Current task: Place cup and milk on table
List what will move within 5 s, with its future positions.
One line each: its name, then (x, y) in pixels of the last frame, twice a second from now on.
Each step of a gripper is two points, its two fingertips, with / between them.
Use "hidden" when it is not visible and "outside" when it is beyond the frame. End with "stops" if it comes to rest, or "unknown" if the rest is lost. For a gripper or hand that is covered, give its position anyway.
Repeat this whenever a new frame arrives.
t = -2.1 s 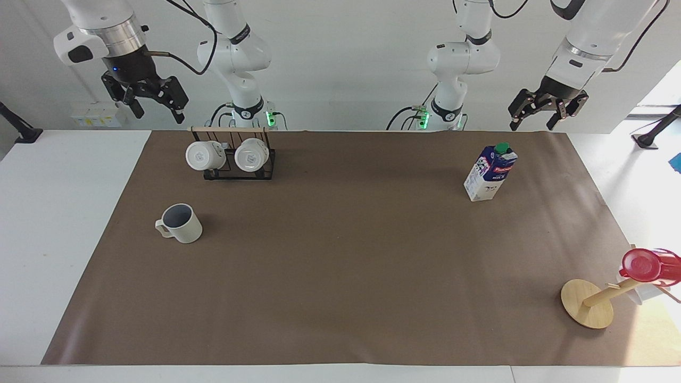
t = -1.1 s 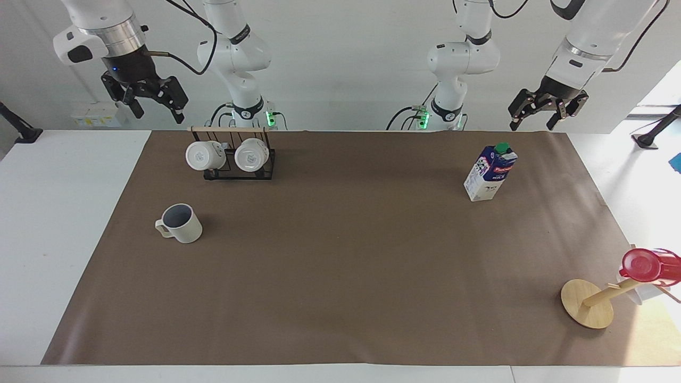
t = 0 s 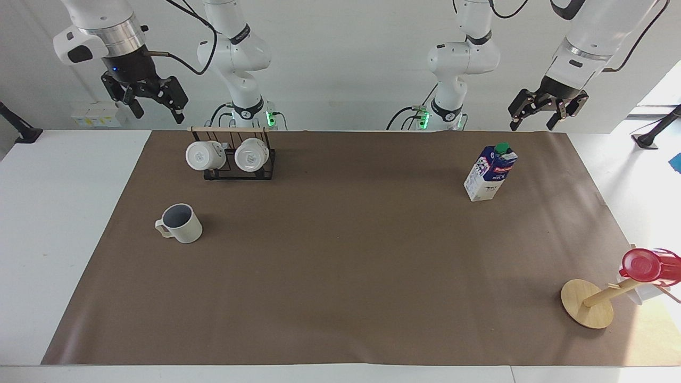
robot's right gripper: (141, 115)/(179, 121) (142, 115)/(180, 121) (142, 115)/(180, 121) (142, 115)/(180, 121) (142, 115)/(179, 121) (142, 115)/(179, 121) (142, 115)/(179, 121) (142, 128)/(180, 133) (148, 160)/(184, 165) (155, 189)/(188, 194) (169, 205)/(200, 210)

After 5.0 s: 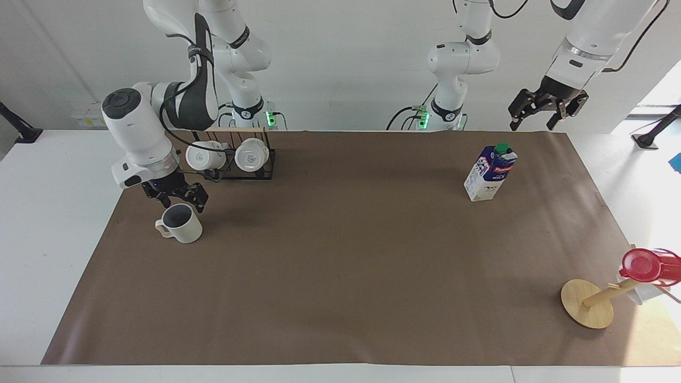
white mug with dark interior: (180, 223) (180, 223) (180, 223) (178, 223) (203, 216) (256, 203) (288, 191) (305, 187) (313, 186) (322, 184) (335, 180)
robot's left gripper: (515, 128)/(550, 127) (515, 128)/(550, 127) (516, 128)/(550, 126) (509, 123)/(542, 122) (501, 123)/(533, 122) (494, 138)/(524, 137) (491, 144)/(521, 143) (489, 148)/(518, 148) (486, 154)/(515, 154) (487, 157)/(512, 156) (490, 158)/(507, 158)
robot's right gripper: (169, 206)/(200, 210) (176, 218)/(205, 223) (178, 223)/(206, 226) (190, 225)/(195, 226) (216, 215)/(218, 215) (274, 204)/(275, 205) (304, 190)/(305, 190) (325, 186)/(327, 186) (327, 186)/(328, 187) (337, 183)/(339, 183) (349, 181)/(351, 181)

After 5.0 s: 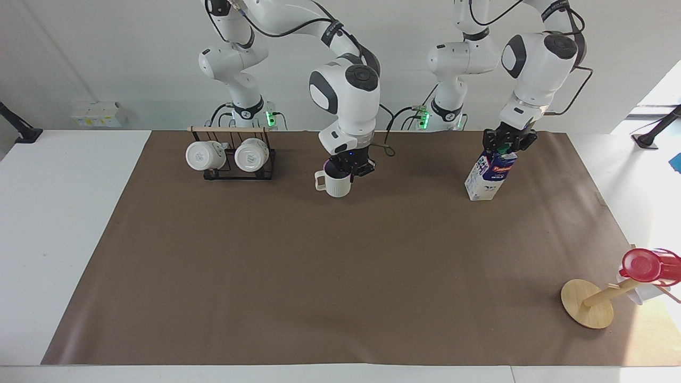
blue and white milk carton: (491, 173) (495, 171) (496, 167) (476, 169) (445, 167) (410, 171) (397, 175) (394, 178) stops
robot's left gripper: (490, 158)/(507, 158) (496, 156)/(511, 156) (499, 152)/(514, 151) (478, 152)/(493, 150) (444, 150)/(459, 149) (410, 149)/(424, 149) (391, 163)/(405, 162) stops
robot's right gripper: (350, 181)/(351, 181) (358, 186)/(359, 186) (356, 189)/(358, 190) (346, 186)/(366, 193) (289, 166)/(319, 176) (221, 149)/(254, 158) (197, 133)/(233, 139) (173, 129)/(210, 133) stops

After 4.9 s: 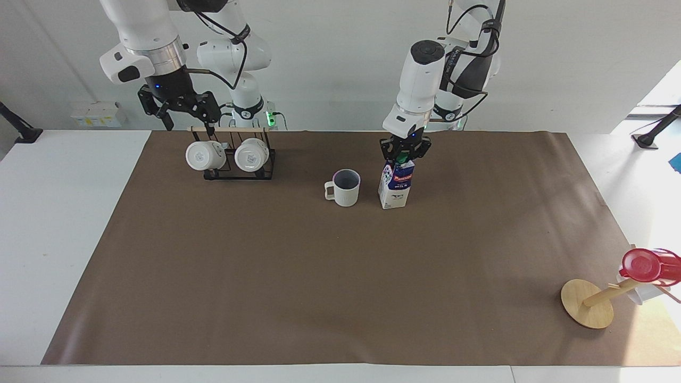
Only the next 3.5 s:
robot's left gripper: (393, 168)/(407, 167) (387, 166)/(414, 164) (391, 157)/(422, 155) (433, 145)/(467, 143) (474, 137)/(509, 135) (496, 133)/(531, 131) (502, 131)/(537, 128) (503, 129)/(538, 126)

